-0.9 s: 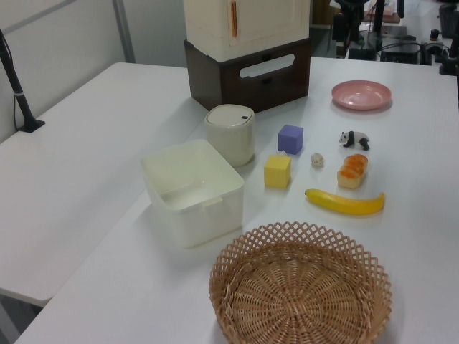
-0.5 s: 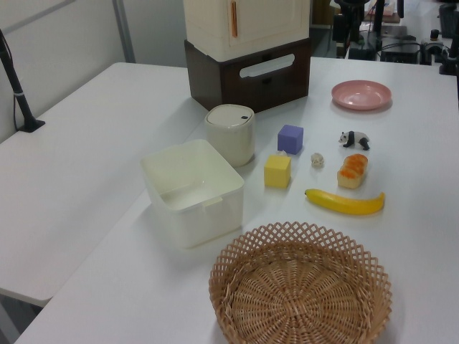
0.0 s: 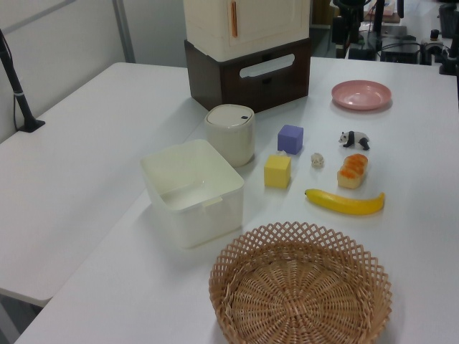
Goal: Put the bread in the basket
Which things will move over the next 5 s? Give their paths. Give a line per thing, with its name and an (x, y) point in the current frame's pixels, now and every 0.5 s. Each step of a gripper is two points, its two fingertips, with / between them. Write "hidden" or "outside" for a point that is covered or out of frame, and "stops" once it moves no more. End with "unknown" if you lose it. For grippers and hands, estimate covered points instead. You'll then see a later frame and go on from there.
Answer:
toy bread loaf: (353, 171) (353, 171) (353, 171) (353, 171) (353, 171) (352, 171) (355, 167) (347, 149) (329, 153) (319, 196) (303, 232)
gripper: (353, 43)/(341, 57) (350, 43)/(344, 58) (334, 64)/(349, 76) (329, 102)/(354, 112) (330, 155)/(358, 165) (327, 165)/(355, 174) (347, 168)/(357, 170) (343, 151)/(346, 151) (323, 151)/(324, 153) (311, 194)/(311, 197) (301, 219)/(302, 227)

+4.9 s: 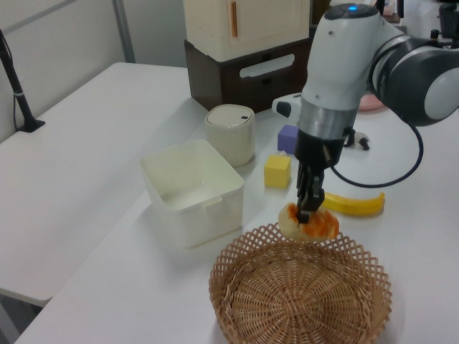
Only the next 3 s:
toy bread loaf: (308, 223) (271, 294) (266, 311) stops
gripper: (301, 219)/(302, 224) (296, 199)/(301, 229) (289, 135)/(286, 159) (321, 70)/(316, 89) (356, 33)/(348, 49) (360, 35)/(350, 50) (361, 34)/(351, 48)

